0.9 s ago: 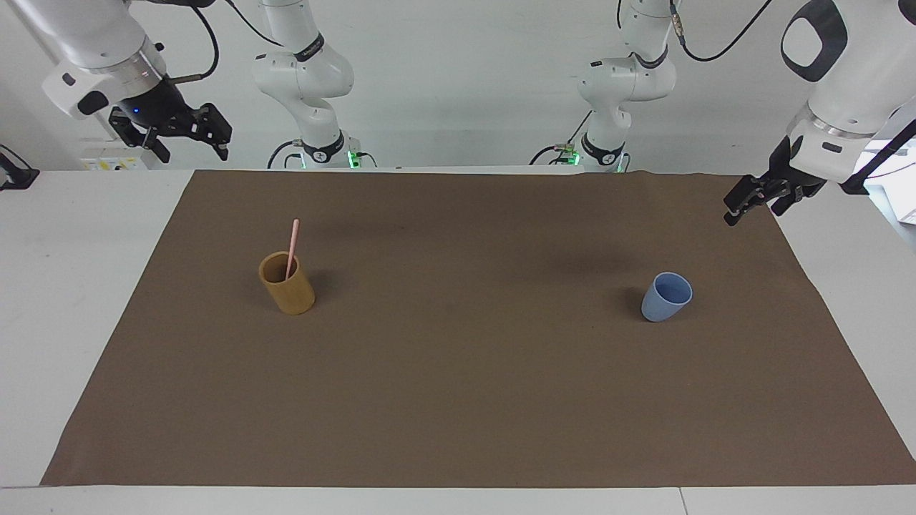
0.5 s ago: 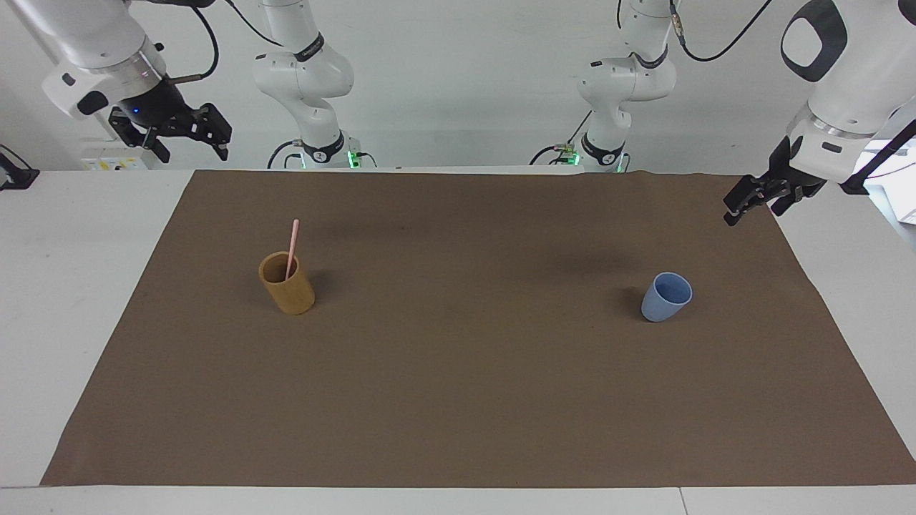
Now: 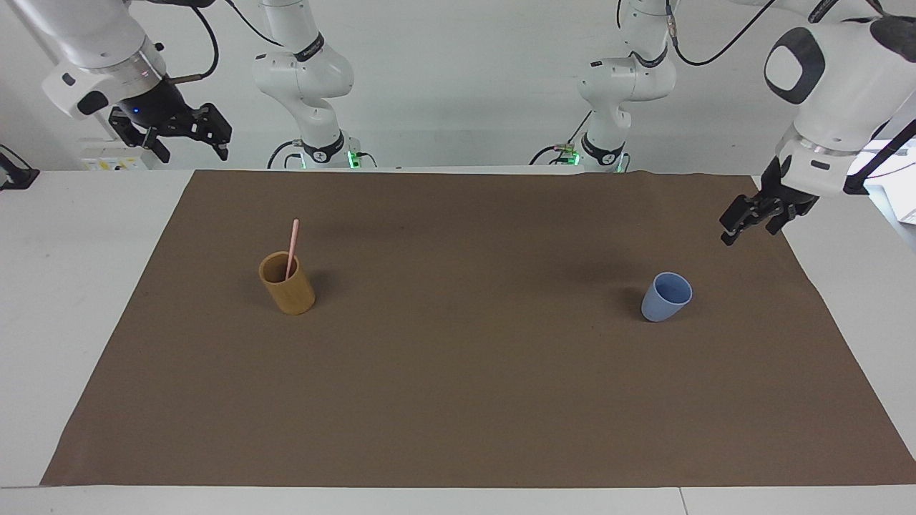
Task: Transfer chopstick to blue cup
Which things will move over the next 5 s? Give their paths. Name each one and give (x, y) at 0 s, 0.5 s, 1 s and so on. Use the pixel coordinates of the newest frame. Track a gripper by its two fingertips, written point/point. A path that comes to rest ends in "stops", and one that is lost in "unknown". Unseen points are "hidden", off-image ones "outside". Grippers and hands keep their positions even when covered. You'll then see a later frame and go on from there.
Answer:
blue cup: (666, 298) (666, 298) (666, 298) (655, 302) (543, 285) (502, 274) (494, 271) stops
left gripper: (166, 160)/(225, 159) (166, 160)/(225, 159) (166, 160)/(226, 159) (166, 160)/(226, 159) (166, 160)/(226, 159) (167, 161)/(227, 160) (171, 164)/(230, 161) (196, 176)/(251, 175) (265, 212)/(288, 217) (294, 226)/(303, 232) (294, 223)/(301, 229)
right gripper: (726, 243)/(771, 233) (694, 268)/(734, 259) (678, 286)/(705, 280) (665, 293)/(680, 288) (551, 275)/(562, 271) (506, 269)/(528, 266) (541, 264)/(578, 249) (652, 240)/(698, 226) (710, 224)/(758, 214) (719, 222)/(767, 212) (719, 222)/(767, 212)

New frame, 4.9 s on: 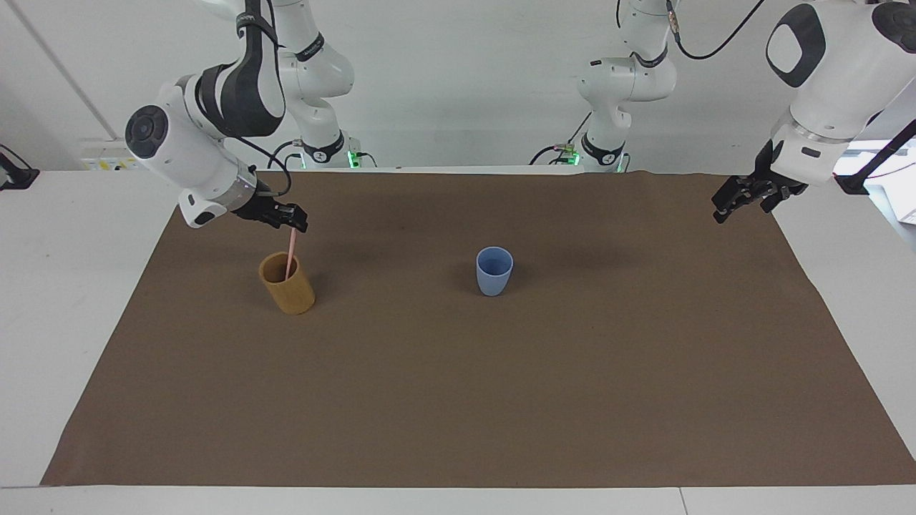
pink chopstick: (291, 262) (287, 259) (278, 250) (275, 220) (383, 195) (486, 203) (492, 215) (488, 225) (489, 237) (490, 246) (490, 246)
left gripper: (296, 225)/(303, 230) (285, 220)/(292, 225) (269, 207)/(277, 211) (263, 169)/(272, 174) (369, 139)/(379, 142) (479, 153)/(488, 157) (487, 168)/(496, 171) (484, 179)/(494, 183) (368, 190)/(399, 195) (242, 189)/(295, 194) (166, 160)/(227, 163)

